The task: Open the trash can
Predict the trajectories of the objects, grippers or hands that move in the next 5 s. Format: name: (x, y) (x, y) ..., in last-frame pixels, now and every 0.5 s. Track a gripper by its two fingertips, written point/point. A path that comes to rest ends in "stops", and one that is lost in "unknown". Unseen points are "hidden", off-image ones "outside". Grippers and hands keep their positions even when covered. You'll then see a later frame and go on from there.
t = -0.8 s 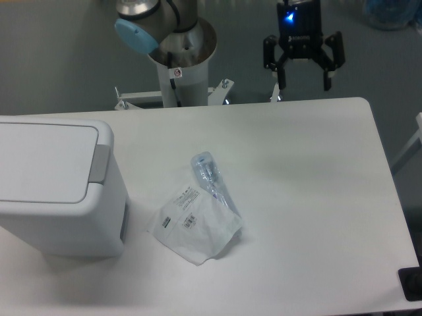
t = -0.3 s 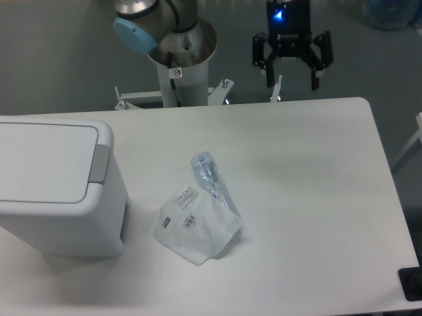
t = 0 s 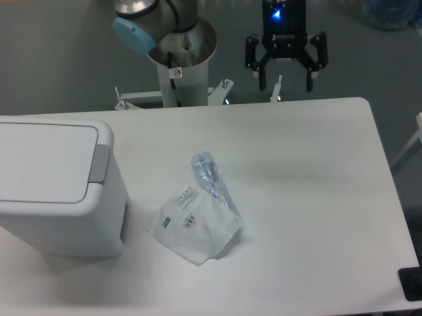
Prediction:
white trash can lid: (44, 163) (44, 163) (44, 163) (44, 163) (44, 163) (44, 163) (44, 163) (39, 156) (16, 124) hidden hidden
gripper: (310, 87)/(267, 87) (275, 100)/(228, 98) (225, 116)/(177, 102) (179, 159)/(133, 138) (164, 172)/(119, 151) (154, 186)/(109, 163) (149, 188)/(105, 164) (149, 189)/(106, 166) (150, 190)/(106, 167) (150, 190)/(106, 167) (186, 178)/(136, 159)

